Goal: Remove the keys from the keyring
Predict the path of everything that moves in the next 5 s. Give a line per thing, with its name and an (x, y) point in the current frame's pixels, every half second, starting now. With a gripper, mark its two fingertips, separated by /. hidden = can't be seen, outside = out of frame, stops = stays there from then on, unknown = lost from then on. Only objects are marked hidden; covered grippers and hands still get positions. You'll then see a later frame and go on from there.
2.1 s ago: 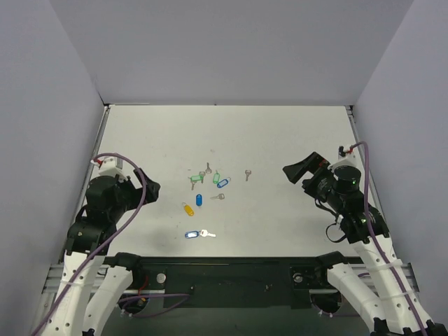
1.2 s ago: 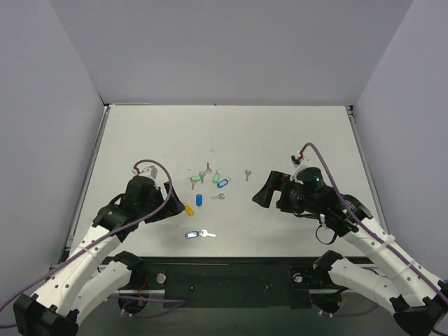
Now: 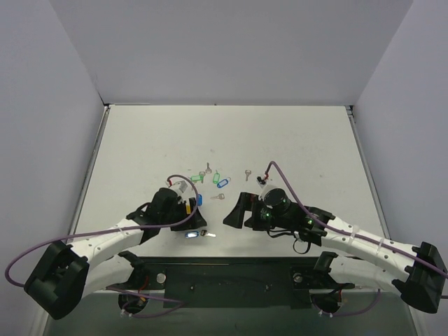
blue key tag: (192, 234) (194, 238) (195, 239) (196, 239) (197, 239) (199, 239) (200, 239) (200, 239) (198, 239) (200, 230) (205, 219)
silver key: (207, 234) (207, 234) (208, 234) (205, 232) (204, 234) (203, 233) (203, 233) (203, 233) (203, 232) (205, 225) (210, 218)
metal keyring: (200, 232) (200, 233) (200, 233) (198, 232) (197, 233) (197, 234) (197, 234) (197, 233) (197, 233) (200, 224) (206, 213)
robot's left gripper: (190, 225)/(205, 223) (189, 236)/(204, 232) (191, 238)/(203, 234) (192, 239)/(202, 236) (193, 240)/(200, 237) (195, 240)/(198, 238) (196, 238)/(198, 238) (197, 237)/(199, 236) (197, 236)/(197, 236) (195, 229)/(195, 229) (202, 210)/(202, 210)
robot's right gripper: (224, 221)/(244, 223) (222, 229)/(239, 233) (205, 227)/(218, 236) (196, 225)/(206, 236) (193, 226)/(203, 237) (191, 227)/(202, 238) (191, 227)/(202, 238) (190, 229)/(201, 239) (190, 229)/(200, 239) (199, 199)/(215, 199) (210, 190)/(220, 188)

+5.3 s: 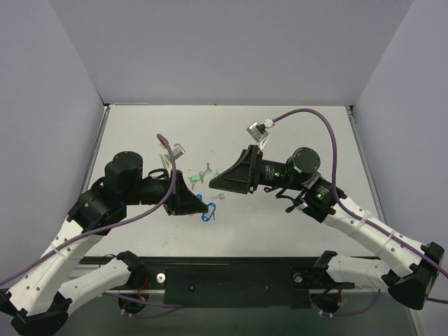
blue key tag: (209, 212) (210, 211) (211, 210) (210, 209) (207, 207) (204, 207) (203, 206) (202, 203) (202, 200) (202, 201) (210, 207)
silver key: (214, 213) (220, 210) (222, 209) (223, 209) (223, 211) (221, 213) (220, 213) (219, 207) (218, 203) (218, 202) (221, 204)
metal keyring: (211, 206) (212, 204) (212, 202) (212, 201) (211, 200) (209, 201) (208, 201) (208, 197) (209, 194) (209, 194) (213, 199)
robot's left gripper: (207, 208)/(207, 208) (210, 205)/(210, 205) (209, 203)/(209, 203) (209, 202)/(209, 202) (206, 201)/(206, 201) (203, 203)/(203, 203) (200, 201)/(200, 201) (200, 197)/(200, 197) (199, 195)/(199, 195) (198, 196)/(198, 196) (196, 192)/(198, 203)
robot's right gripper: (210, 183)/(210, 181) (204, 197)/(201, 194) (207, 203)/(202, 200) (208, 202)/(205, 199) (209, 201)/(205, 199) (210, 200)/(206, 198) (207, 205)/(204, 204) (206, 205)/(204, 204) (209, 207)/(207, 206) (207, 207)/(206, 206) (211, 210)/(211, 210)

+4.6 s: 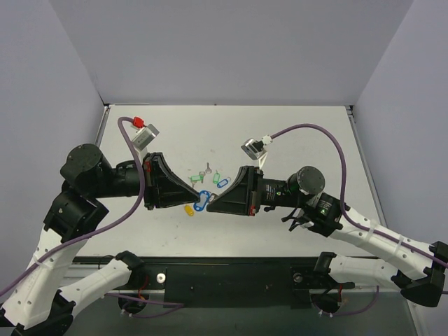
blue key tag: (202, 201) (213, 209) (219, 218) (215, 221) (214, 225) (213, 224) (212, 223) (212, 221) (214, 218) stops
silver key: (218, 202) (223, 205) (227, 214) (225, 217) (225, 218) (224, 217) stops
metal keyring: (209, 195) (215, 200) (222, 208) (217, 213) (216, 215) (215, 214) (215, 213) stops
robot's left gripper: (199, 196)/(199, 196) (193, 194)/(196, 204) (199, 199)/(200, 207) (205, 200)/(205, 206) (210, 206)/(210, 212) (214, 209)/(214, 213) (215, 212)/(215, 212) (214, 208)/(214, 208) (216, 207)/(216, 207) (216, 206)/(216, 206) (216, 202)/(216, 208)
robot's right gripper: (207, 207)/(207, 207) (214, 211)/(214, 211) (220, 220)/(220, 219) (218, 224)/(219, 223) (216, 226)/(216, 225) (214, 226)/(214, 226) (214, 227)/(215, 225) (221, 215)/(224, 210) (221, 210)/(222, 207) (218, 211)/(218, 210) (217, 212)/(218, 211)

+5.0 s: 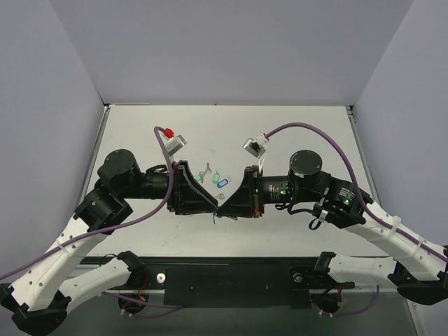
blue key tag: (214, 218) (214, 219) (214, 217) (213, 214) (213, 217) (214, 214) (212, 211) (209, 205) (206, 199) (206, 198) (205, 205)
silver key: (225, 214) (225, 214) (225, 212) (225, 211) (225, 212) (225, 212) (224, 209) (221, 203) (218, 196) (217, 198) (217, 207)
metal keyring: (216, 210) (216, 210) (216, 208) (216, 207) (216, 207) (216, 207) (215, 204) (212, 197) (210, 190) (209, 191) (209, 200)
robot's left gripper: (216, 202)/(216, 208) (215, 202)/(215, 207) (213, 205)/(213, 205) (213, 204)/(213, 204) (213, 204)/(213, 204) (213, 204)/(213, 204) (211, 200)/(211, 200) (208, 191)/(208, 191) (204, 184)/(204, 184) (207, 185)/(207, 185) (211, 195)/(211, 195)
robot's right gripper: (217, 212)/(218, 211) (217, 212)/(218, 211) (217, 211)/(217, 210) (220, 214)/(221, 211) (217, 213)/(218, 211) (217, 213)/(218, 212) (216, 209)/(216, 208) (213, 200)/(213, 199) (209, 193)/(210, 192) (209, 194)/(209, 194) (210, 206)/(210, 205)

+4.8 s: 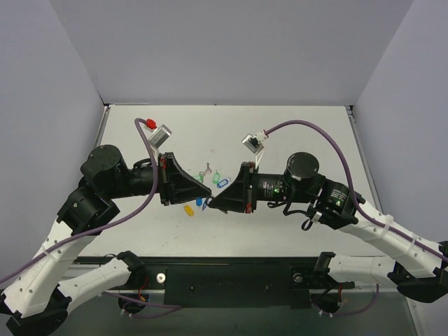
blue key tag: (205, 204) (206, 207) (204, 209) (203, 204) (203, 203) (203, 203) (203, 202) (199, 202) (194, 203) (195, 207) (196, 212)
metal keyring: (209, 199) (209, 203) (208, 204) (207, 198) (206, 197) (206, 196) (206, 194) (203, 193) (200, 195) (203, 201) (206, 206)
robot's left gripper: (210, 193)/(210, 193) (211, 197)/(211, 197) (208, 199)/(208, 199) (206, 193)/(206, 193) (206, 191)/(206, 191) (197, 184)/(201, 192) (190, 188)/(190, 188) (191, 184)/(189, 187) (199, 188)/(198, 190) (200, 190)/(200, 190) (206, 202)/(206, 202)
robot's right gripper: (209, 203)/(210, 202) (210, 207)/(210, 206) (207, 200)/(208, 199) (206, 201)/(207, 198) (206, 200)/(207, 199) (207, 201)/(207, 200) (206, 197)/(207, 197) (205, 196)/(206, 195) (201, 195)/(201, 194) (202, 197)/(202, 196) (207, 207)/(207, 206)

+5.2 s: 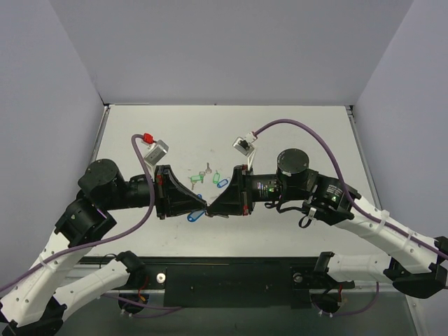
blue key tag: (197, 213) (196, 216) (195, 218) (195, 219) (195, 219) (195, 218) (205, 215) (208, 210) (204, 205) (199, 204) (195, 211)
silver key: (216, 213) (217, 217) (217, 219) (217, 220) (217, 220) (217, 220) (220, 216) (220, 210) (216, 205) stops
metal keyring: (206, 208) (207, 211) (208, 214) (208, 216) (207, 216) (207, 215) (209, 210) (209, 204) (207, 199) (203, 199) (203, 202)
robot's left gripper: (206, 205)/(206, 205) (207, 212)/(207, 212) (206, 214)/(206, 214) (206, 213)/(206, 213) (205, 214)/(205, 214) (204, 213)/(204, 213) (194, 203)/(200, 218) (200, 194)/(200, 201) (196, 191)/(194, 196) (201, 194)/(201, 196) (204, 199)/(204, 199)
robot's right gripper: (207, 209)/(208, 208) (208, 215)/(209, 215) (208, 217)/(209, 216) (209, 216)/(209, 216) (209, 216)/(209, 215) (209, 215)/(210, 215) (212, 212)/(213, 212) (211, 207)/(211, 206) (206, 202)/(207, 201) (203, 200)/(203, 200) (204, 205)/(205, 204)

